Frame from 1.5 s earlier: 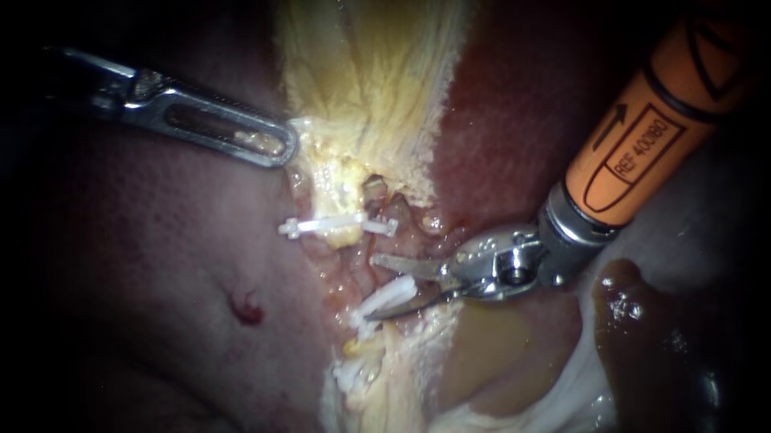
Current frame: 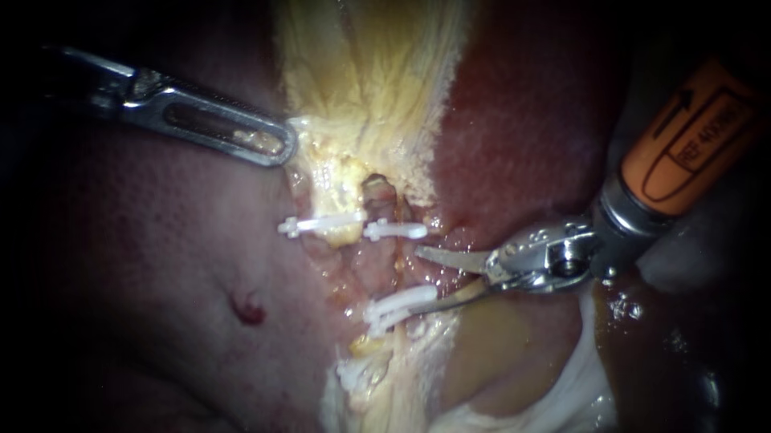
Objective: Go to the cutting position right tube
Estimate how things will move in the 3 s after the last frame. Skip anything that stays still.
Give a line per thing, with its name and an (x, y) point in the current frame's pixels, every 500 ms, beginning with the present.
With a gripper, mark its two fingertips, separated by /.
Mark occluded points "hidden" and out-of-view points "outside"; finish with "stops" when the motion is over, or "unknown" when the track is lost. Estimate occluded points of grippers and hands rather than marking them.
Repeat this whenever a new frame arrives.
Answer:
thin reddish tube with white clips: (399, 265) (399, 265) (398, 265) (394, 267) (387, 276) (375, 274) (372, 274)
right gripper: (416, 250)/(408, 312) (406, 251)/(394, 309) (380, 248)/(374, 303) (360, 252)/(359, 308) (348, 272)/(353, 332) (330, 274)/(342, 335) (310, 273)/(320, 329)

